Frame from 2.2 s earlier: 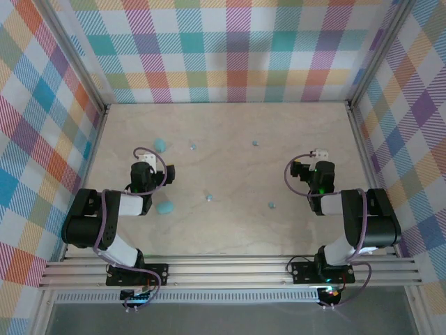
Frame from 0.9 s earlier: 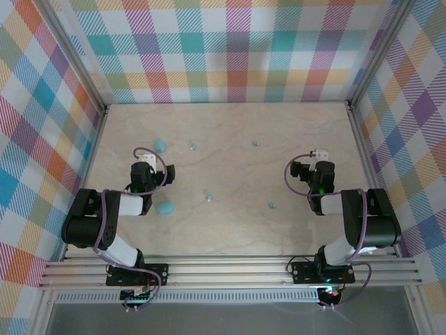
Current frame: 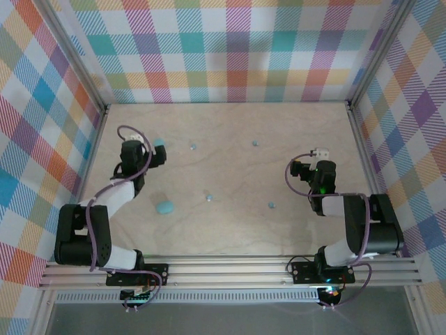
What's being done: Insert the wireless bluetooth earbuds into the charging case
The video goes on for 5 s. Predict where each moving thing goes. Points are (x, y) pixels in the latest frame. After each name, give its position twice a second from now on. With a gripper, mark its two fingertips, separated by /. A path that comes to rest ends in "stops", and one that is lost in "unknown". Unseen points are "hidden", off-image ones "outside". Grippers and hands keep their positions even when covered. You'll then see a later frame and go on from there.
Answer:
light blue charging case: (160, 145) (160, 145) (160, 145) (160, 146) (160, 146) (161, 148) hidden (223, 157) (224, 160) stops
robot's left gripper: (135, 154)/(158, 149) (143, 145)/(161, 138) (151, 153)/(165, 146) (151, 147)/(163, 142) (156, 147)/(162, 146) (166, 144)/(173, 144) (209, 153)/(214, 156) (222, 158)/(226, 164) (223, 160)/(226, 167) (220, 161)/(224, 168) (222, 165)/(225, 172)
robot's right gripper: (297, 159)/(321, 160) (301, 149)/(322, 153) (278, 143)/(293, 147) (263, 147)/(277, 151) (261, 143)/(275, 148) (258, 140)/(269, 147) (243, 148)/(251, 157) (236, 153)/(243, 161) (222, 161)/(229, 169) (219, 161)/(226, 170) (219, 161)/(225, 167)

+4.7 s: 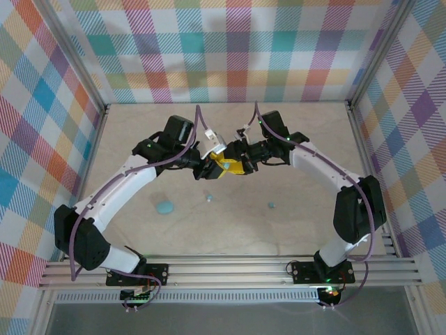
light blue charging case: (224, 163) (224, 164) (221, 159) (228, 155) (234, 144) (235, 139) (234, 136) (233, 135) stops
robot's left gripper: (222, 163)/(225, 170) (221, 165)/(224, 171) (221, 161)/(225, 167) (208, 151)/(221, 164) (196, 136)/(213, 151) (218, 131)/(227, 146) (225, 130)/(232, 143) (230, 130)/(235, 140) stops
robot's right gripper: (219, 161)/(226, 169) (220, 162)/(224, 166) (221, 163)/(225, 167) (226, 156)/(228, 158) (239, 140)/(240, 143) (239, 136)/(240, 140) (238, 133)/(239, 137) (237, 133)/(237, 137) (236, 132)/(237, 136) stops

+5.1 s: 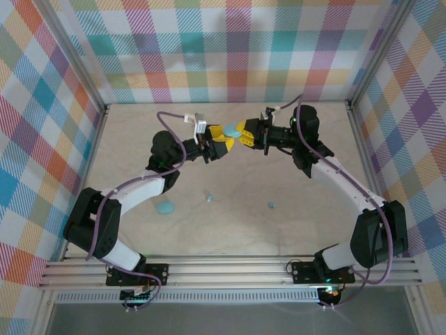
light blue charging case: (232, 131) (233, 132) (233, 133) (229, 142) (227, 148) stops
robot's left gripper: (230, 131)/(233, 140) (231, 133)/(233, 138) (231, 135)/(233, 140) (224, 146)/(226, 152) (223, 151)/(225, 156) (222, 151)/(224, 157) (222, 151)/(224, 157) stops
robot's right gripper: (236, 129)/(237, 133) (236, 130)/(237, 134) (236, 129)/(238, 141) (263, 126)/(270, 124) (243, 168)/(250, 149) (237, 160)/(243, 141) (232, 159)/(239, 142) (231, 157)/(240, 138) (227, 155)/(236, 137) (228, 155)/(237, 137) (229, 140)/(239, 122)

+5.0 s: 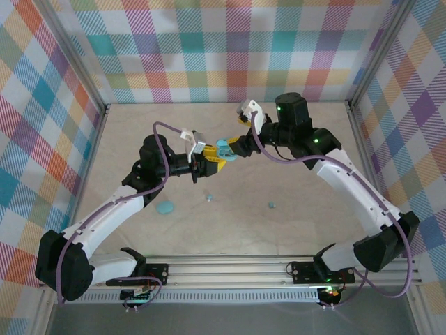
light blue charging case: (226, 150) (224, 154) (219, 163) (216, 165) (214, 165) (212, 165) (211, 165) stops
robot's left gripper: (223, 155)/(225, 160) (220, 159)/(222, 164) (215, 168)/(218, 173) (211, 170)/(215, 175) (211, 171)/(214, 176) (207, 171)/(211, 175) stops
robot's right gripper: (229, 141)/(239, 122) (227, 142)/(238, 127) (241, 127)/(252, 120) (245, 134)/(255, 132) (250, 141)/(256, 139) (251, 143)/(257, 140) (252, 144)/(255, 142) (253, 140)/(259, 138) (259, 143)/(268, 142) (258, 149)/(265, 149) (256, 154)/(259, 153)

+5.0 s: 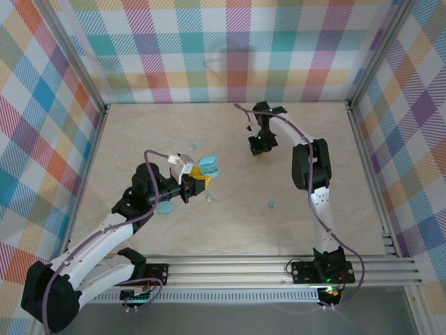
light blue charging case: (208, 167) (205, 171) (203, 173) stops
robot's left gripper: (205, 173)/(209, 177) (201, 178)/(205, 182) (200, 180)/(203, 184) stops
robot's right gripper: (255, 154)/(259, 153) (255, 182)/(258, 179) (256, 179)/(263, 173) (252, 184)/(256, 184) (249, 185)/(251, 185) (257, 175)/(260, 175) (259, 170)/(261, 170) (258, 166)/(263, 168) (255, 164)/(260, 167) stops

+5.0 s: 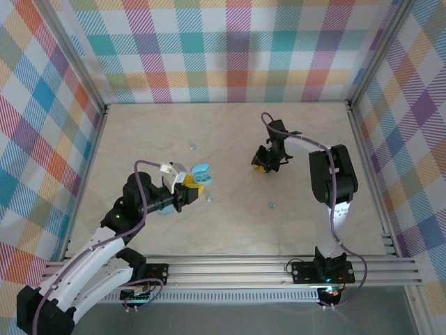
light blue earbud: (256, 167) (254, 165) hidden hidden (226, 167) (213, 177) (211, 179) (210, 179) (209, 182) stops
robot's right gripper: (253, 166)/(257, 169) (253, 163)/(255, 165) (259, 161)/(261, 162) (251, 160)/(252, 160) (229, 164)/(231, 163) (216, 177)/(216, 175) (215, 178)/(216, 176) (215, 178)/(215, 176) (213, 183)/(214, 178) (211, 186)/(214, 177) (224, 151)/(229, 145)

